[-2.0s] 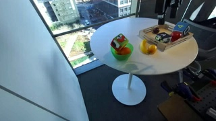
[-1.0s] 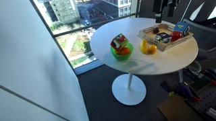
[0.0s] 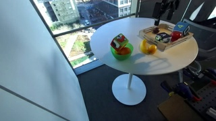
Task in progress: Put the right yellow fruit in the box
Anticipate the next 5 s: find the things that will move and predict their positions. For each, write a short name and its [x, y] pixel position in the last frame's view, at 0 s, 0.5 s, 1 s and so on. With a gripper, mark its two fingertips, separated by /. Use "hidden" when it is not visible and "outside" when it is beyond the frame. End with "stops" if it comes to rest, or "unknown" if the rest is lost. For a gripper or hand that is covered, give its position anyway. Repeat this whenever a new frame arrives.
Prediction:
gripper: [169, 20]/[157, 25] [170, 24]/[158, 29] [170, 24]/[158, 29] [170, 28]/[158, 33] [167, 34]/[156, 38] [163, 37]/[153, 42] [161, 40]/[151, 44] [160, 43]/[150, 47] [158, 43]/[148, 48] [158, 44]/[149, 49] [158, 46]/[149, 50]

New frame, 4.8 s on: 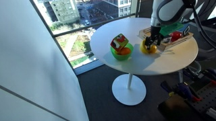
yellow-orange lemon: [152, 49] [153, 49] [154, 47] [154, 44] [154, 39] [156, 34] [158, 31] [160, 29] [159, 29] [154, 30] [149, 32]
gripper: [158, 45]/[149, 50] [157, 47]/[150, 51] [157, 47]/[150, 50] [157, 43]/[151, 46] [157, 38]/[150, 41] [159, 33]/[151, 35] [162, 30]/[154, 32] [165, 30]/[156, 31] [164, 29]/[156, 30] [165, 28]/[154, 30] [166, 30]/[154, 32]

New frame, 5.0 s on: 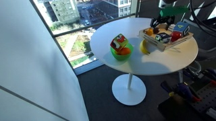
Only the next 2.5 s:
gripper: [166, 30]/[154, 32] [167, 32]/[155, 35] [170, 30]/[158, 34] [174, 28]/[161, 32] [177, 24]/[163, 29] [181, 19]/[167, 24]

